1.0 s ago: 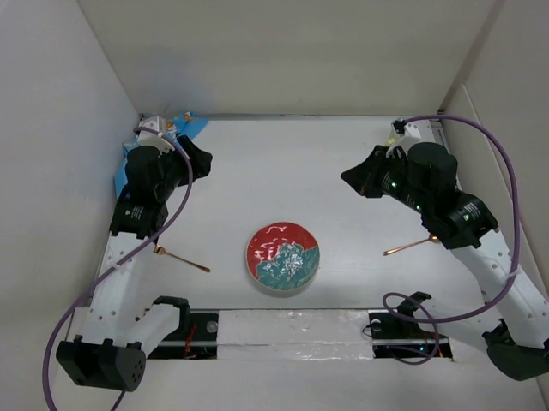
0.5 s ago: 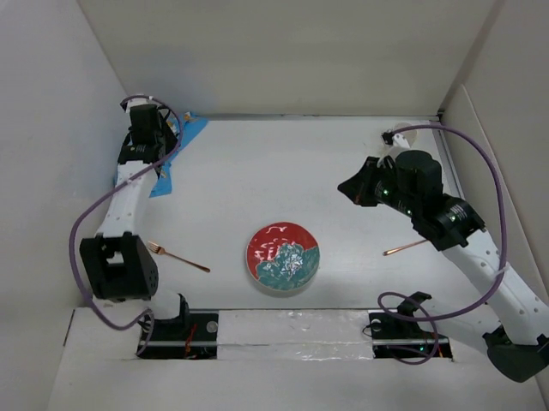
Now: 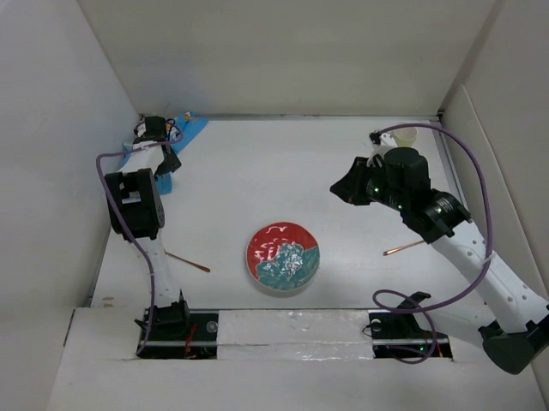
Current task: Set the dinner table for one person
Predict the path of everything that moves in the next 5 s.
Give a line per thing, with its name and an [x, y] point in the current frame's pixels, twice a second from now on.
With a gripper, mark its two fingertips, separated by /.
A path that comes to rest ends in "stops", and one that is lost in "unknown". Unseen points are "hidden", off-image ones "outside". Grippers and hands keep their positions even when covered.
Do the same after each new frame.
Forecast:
blue patterned cloth placemat: [157, 154] [160, 155] [208, 167] [270, 179] stops
robot's left gripper: [157, 179]/[171, 172] [168, 176]/[169, 176] [223, 173]/[224, 172] [265, 167]/[278, 168] [307, 186]/[315, 189] [306, 198]/[313, 201] [306, 197]/[307, 198] [309, 192]/[313, 193] [300, 202]/[312, 209] [296, 205]/[307, 213] [295, 211]/[300, 215]
robot's right gripper: [330, 187]/[332, 187] [327, 186]/[329, 187] [332, 181]/[334, 181] [332, 182]/[332, 182] [345, 193]/[346, 193] [355, 198]/[355, 198] [348, 199]/[354, 205] [344, 193]/[346, 195] [343, 192]/[349, 198] [336, 193]/[344, 200] [335, 192]/[342, 200]

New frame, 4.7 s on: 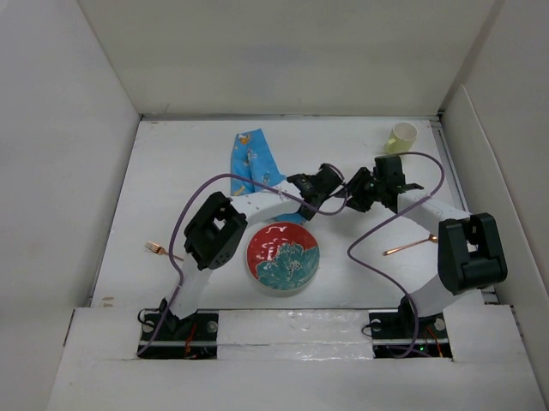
blue patterned cloth placemat: [270, 179] [269, 176] [268, 173] [265, 173] [262, 173] [282, 115] [258, 183] [257, 186] [259, 187] [265, 186] [270, 186]
robot's left gripper: [291, 202]/[302, 211] [296, 210]/[297, 211] [288, 180]/[290, 181] [270, 204]/[272, 204] [263, 135]/[265, 134] [208, 29]/[210, 28] [175, 159]/[183, 147] [182, 158]/[198, 147] [178, 192]/[197, 183] [188, 176]/[200, 170] [217, 155]/[230, 151]
robot's right gripper: [335, 195]/[342, 202] [335, 193]/[340, 198] [314, 194]/[322, 199] [318, 201]/[320, 203] [296, 154]/[296, 154] [335, 38]/[335, 38] [240, 208]/[251, 210] [321, 175]/[332, 180] [337, 194]/[352, 200] [346, 201]/[346, 201] [359, 212]/[359, 212]

